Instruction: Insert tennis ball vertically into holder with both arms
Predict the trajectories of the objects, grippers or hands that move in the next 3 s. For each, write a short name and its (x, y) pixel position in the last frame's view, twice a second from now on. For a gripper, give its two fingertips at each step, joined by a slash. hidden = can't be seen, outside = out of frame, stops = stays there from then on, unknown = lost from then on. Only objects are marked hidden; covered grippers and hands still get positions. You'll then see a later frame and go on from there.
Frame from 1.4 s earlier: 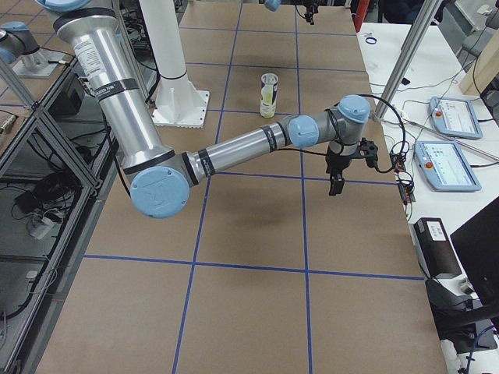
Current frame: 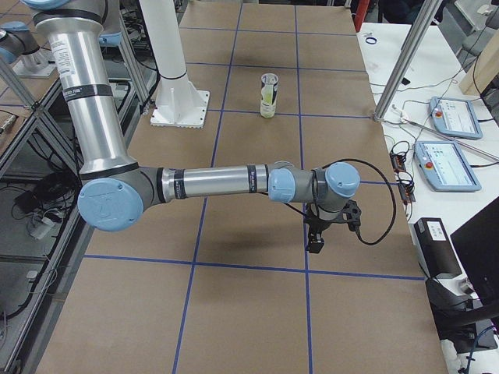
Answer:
robot's right gripper: (306, 223)/(309, 249) (300, 229)/(303, 254) (297, 232)/(299, 257) (295, 232)/(297, 258) (296, 231)/(298, 256) (297, 226)/(301, 251) (297, 226)/(299, 252)

